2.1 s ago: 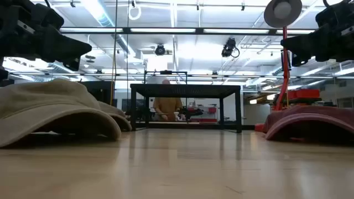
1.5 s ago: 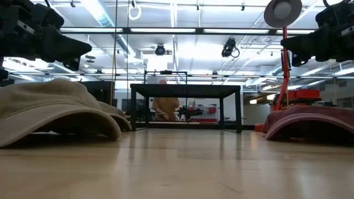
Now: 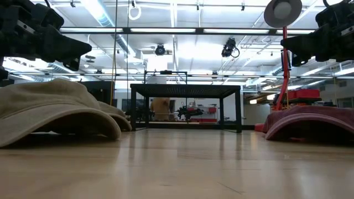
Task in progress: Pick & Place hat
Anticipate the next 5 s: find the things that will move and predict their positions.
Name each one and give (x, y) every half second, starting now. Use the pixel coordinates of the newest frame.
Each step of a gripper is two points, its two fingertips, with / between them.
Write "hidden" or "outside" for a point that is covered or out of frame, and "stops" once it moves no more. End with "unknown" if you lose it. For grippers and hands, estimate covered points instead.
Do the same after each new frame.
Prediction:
robot's left gripper: (89, 47)/(87, 46) (89, 47)/(87, 46) (89, 47)/(87, 46) (89, 47)/(87, 46) (89, 47)/(87, 46) (89, 47)/(87, 46) (89, 47)/(87, 46) (92, 44)/(90, 42) (94, 30)/(94, 30) (102, 16)/(102, 16) (116, 19)/(116, 19)

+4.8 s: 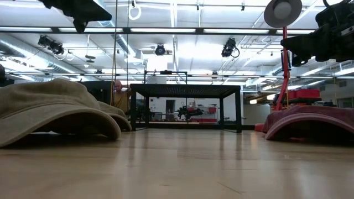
robot's left gripper: (111, 17)/(111, 17) (118, 27)/(118, 26) (118, 47)/(118, 47) (111, 67)/(112, 67) (109, 84)/(110, 84) (98, 97)/(103, 96) (87, 99)/(104, 96) (87, 99)/(106, 96) (91, 105)/(110, 103) (95, 110)/(109, 109) (100, 110)/(105, 110)

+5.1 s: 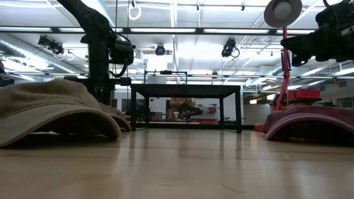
tan baseball cap: (98, 116) (95, 116) (91, 113) (91, 101) (98, 80) (112, 61) (133, 56) (148, 59) (156, 65) (164, 70) (161, 76)
robot's left gripper: (100, 110)/(105, 110) (99, 110)/(100, 110) (95, 106)/(95, 106) (94, 92)/(95, 92) (97, 70)/(98, 70) (110, 53)/(110, 53) (130, 47)/(130, 47) (148, 55)/(149, 55) (159, 62)/(159, 62) (160, 62)/(161, 62) (162, 68)/(163, 68)

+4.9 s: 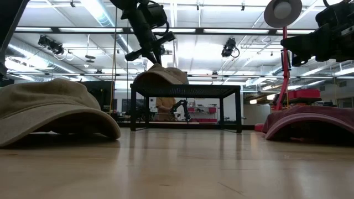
robot's left gripper: (162, 68)/(162, 68) (162, 68)/(163, 68) (162, 68)/(163, 68) (163, 68)/(165, 66) (163, 67)/(167, 65) (160, 68)/(169, 62) (145, 60)/(156, 55) (128, 56)/(139, 52) (117, 60)/(130, 57) (115, 56)/(127, 51) (113, 45)/(112, 36)

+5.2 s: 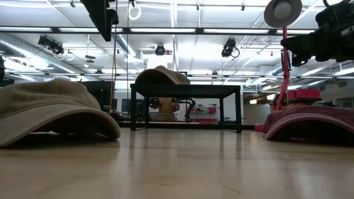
tan baseball cap: (50, 112) (50, 112) (50, 112) (50, 112) (50, 112) (50, 112) (50, 112) (50, 112) (50, 111) (53, 93) (56, 71)
robot's left gripper: (108, 41)/(103, 30) (100, 42)/(95, 30) (75, 66)/(67, 58) (67, 74)/(48, 65) (72, 69)/(44, 61) (76, 68)/(47, 62) (76, 82)/(49, 79) (76, 87)/(49, 83) (63, 85)/(52, 83) (57, 83)/(56, 83) (60, 52)/(59, 52)

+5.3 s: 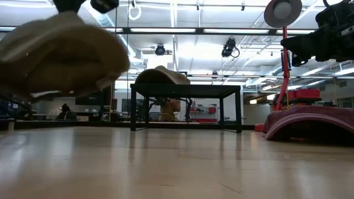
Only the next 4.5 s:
tan baseball cap: (59, 57) (104, 41) (127, 40) (145, 43) (151, 50) (156, 58) (160, 65) (163, 67) (163, 71) (163, 71)
robot's left gripper: (68, 23)/(68, 23) (109, 10)/(109, 10) (127, 20)/(127, 20) (146, 20)/(146, 20) (156, 34)/(155, 34) (159, 42)/(159, 42) (161, 47)/(160, 47) (163, 45)/(160, 47) (166, 43)/(164, 45) (161, 39)/(160, 41)

